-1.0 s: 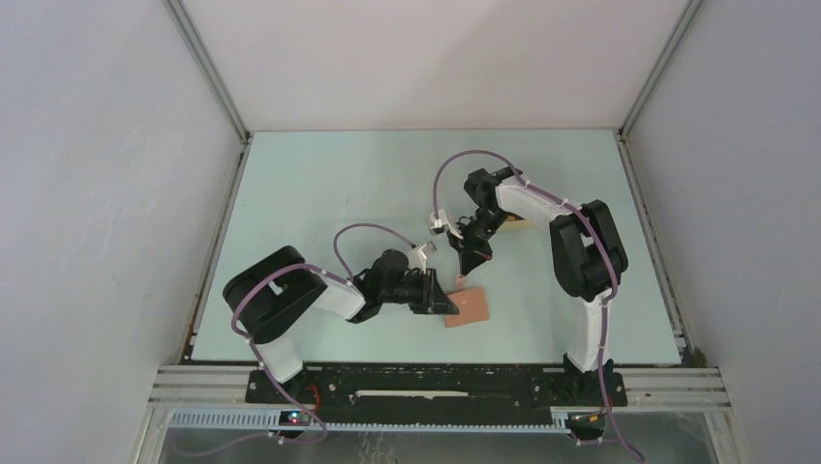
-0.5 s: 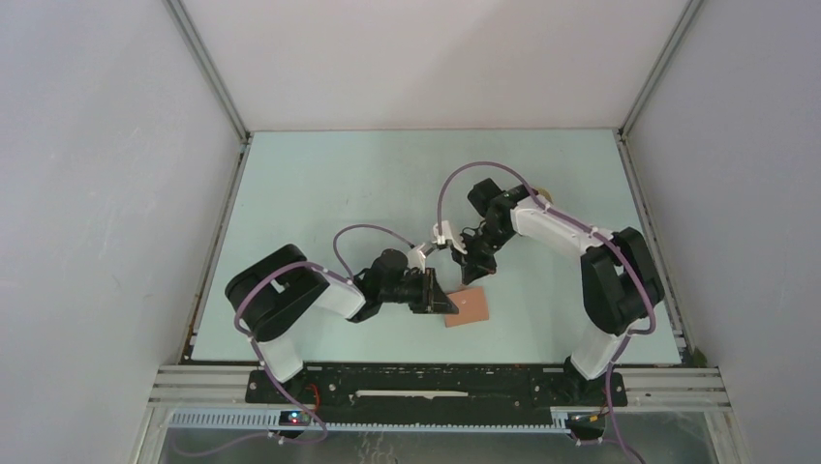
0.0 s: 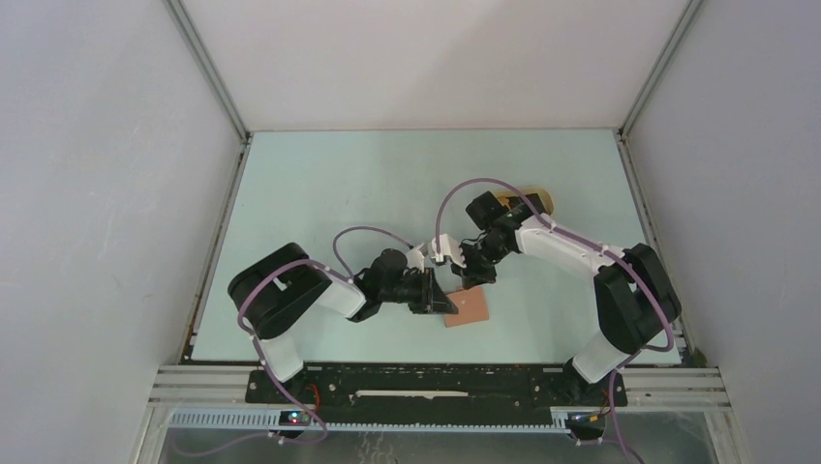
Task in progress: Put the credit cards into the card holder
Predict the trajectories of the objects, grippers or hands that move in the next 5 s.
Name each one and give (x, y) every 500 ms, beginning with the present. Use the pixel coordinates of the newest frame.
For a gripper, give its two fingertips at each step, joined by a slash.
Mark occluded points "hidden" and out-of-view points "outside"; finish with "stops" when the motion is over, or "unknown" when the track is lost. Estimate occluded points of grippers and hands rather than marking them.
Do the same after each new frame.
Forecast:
robot's right gripper: (464, 288)/(464, 288) (464, 294)/(464, 294) (463, 298)/(463, 298) (463, 300)/(463, 300) stops

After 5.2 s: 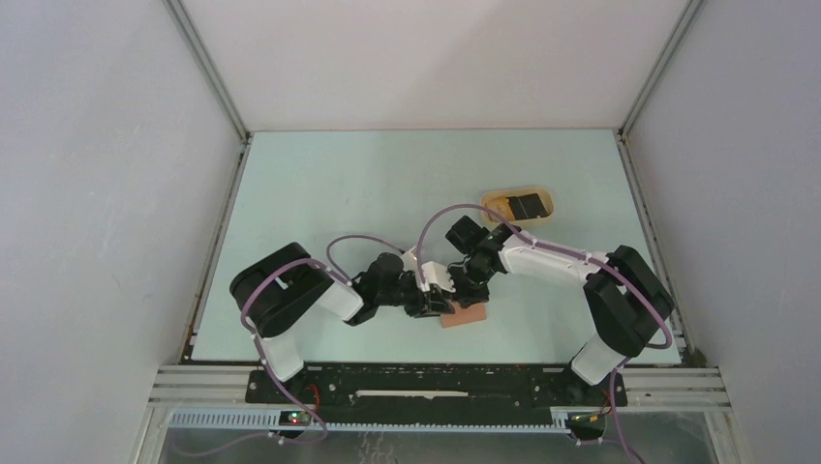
brown leather card holder: (463, 308) (461, 304) (460, 304) (460, 304) (460, 304) (448, 298) (424, 277) (413, 265) stops
robot's left gripper: (447, 311)/(453, 309) (446, 308)/(451, 306) (446, 308)/(451, 306) (446, 308)/(450, 306) (446, 308)/(450, 306) (438, 307)/(442, 305) (400, 276)/(416, 262) (343, 242)/(365, 238) (327, 245)/(353, 251) (304, 253)/(336, 259) (300, 255)/(333, 262)
robot's right gripper: (463, 307)/(463, 307) (466, 298)/(465, 290) (459, 296)/(459, 296) (458, 298)/(458, 298) (457, 298)/(457, 298) (474, 272)/(476, 254) (508, 264)/(523, 228) (517, 252)/(543, 225) (530, 238)/(561, 216) (534, 243)/(566, 221) (538, 243)/(572, 221)

